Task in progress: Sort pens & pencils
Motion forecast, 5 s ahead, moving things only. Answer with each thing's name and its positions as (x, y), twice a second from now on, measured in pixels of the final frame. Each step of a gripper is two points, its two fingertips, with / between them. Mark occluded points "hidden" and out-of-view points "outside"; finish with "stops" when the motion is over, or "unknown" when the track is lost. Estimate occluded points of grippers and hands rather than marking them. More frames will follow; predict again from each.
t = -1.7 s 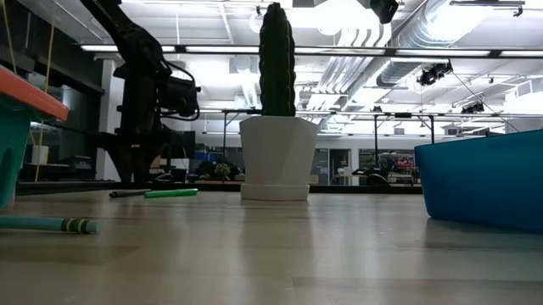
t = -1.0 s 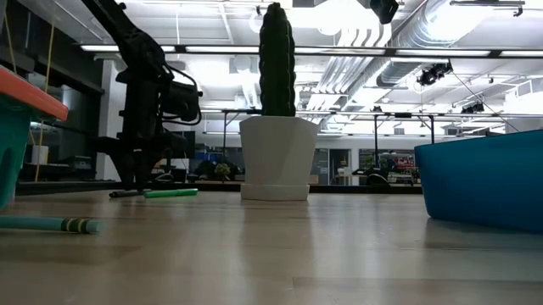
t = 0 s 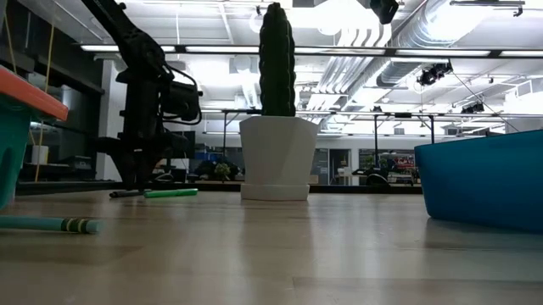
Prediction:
black pen: (131, 193) (131, 193) (132, 193) (133, 193) (134, 192) (141, 180) (151, 142) (162, 90) (170, 54) hidden hidden
robot's left gripper: (130, 189)/(140, 190) (130, 189)/(140, 189) (130, 189)/(140, 190) (127, 195)/(137, 195) (130, 195)/(131, 195) (138, 181)/(139, 181) (148, 147)/(149, 147) (157, 101)/(158, 100) (188, 15)/(188, 11) outside outside

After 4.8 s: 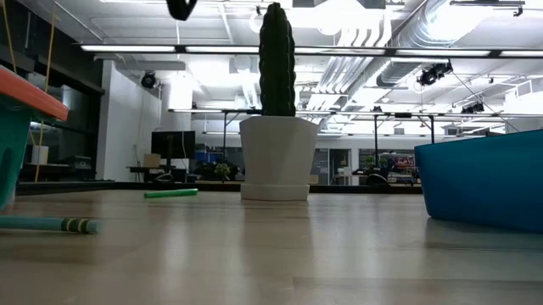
robot's left gripper: outside outside outside outside outside outside outside outside outside (211, 5)/outside (195, 26)/(195, 10)

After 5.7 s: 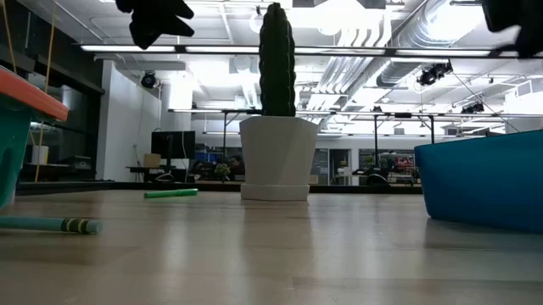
green marker: (171, 193) (171, 193) (171, 193) (171, 193) (171, 193) (171, 193) (171, 193) (171, 193) (175, 193) (178, 174) hidden
robot's left gripper: (192, 33)/(192, 18) (192, 35)/(192, 21) (178, 69)/(180, 61) (169, 127)/(174, 125) (159, 169)/(165, 168) (157, 180)/(166, 181) (156, 188)/(162, 189) (154, 198)/(160, 199) (156, 199)/(156, 199) (156, 179)/(156, 179) (152, 124)/(152, 123)
robot's right gripper: (515, 51)/(516, 54) outside outside (446, 52)/(454, 74) outside outside outside outside outside outside outside

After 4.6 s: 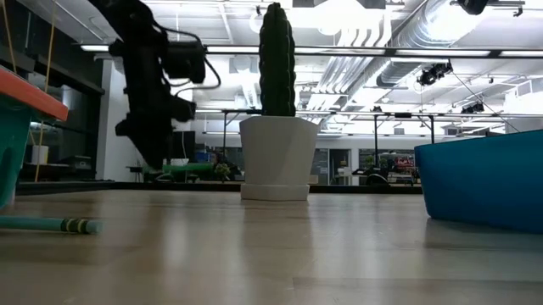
robot's left gripper: (157, 171)/(157, 171) (149, 108)/(149, 107) (174, 6)/(174, 4) outside outside outside outside outside outside (249, 3)/outside (200, 2)/outside

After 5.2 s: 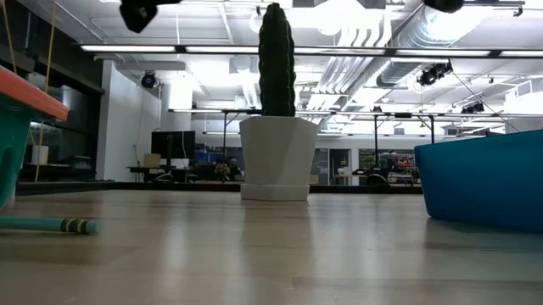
robot's left gripper: outside outside outside (152, 4)/outside outside outside outside outside (136, 35)/(128, 26) (135, 45)/(127, 33) (136, 56)/(127, 44)

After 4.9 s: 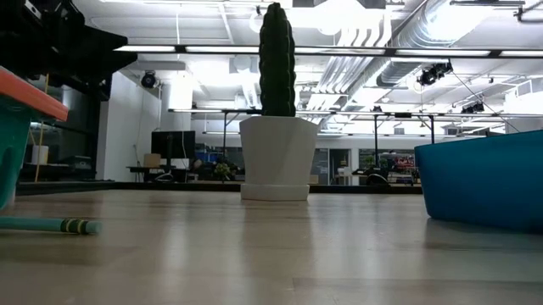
robot's right gripper: outside outside outside outside (424, 48)/(418, 61) (440, 62)/(429, 76) stops

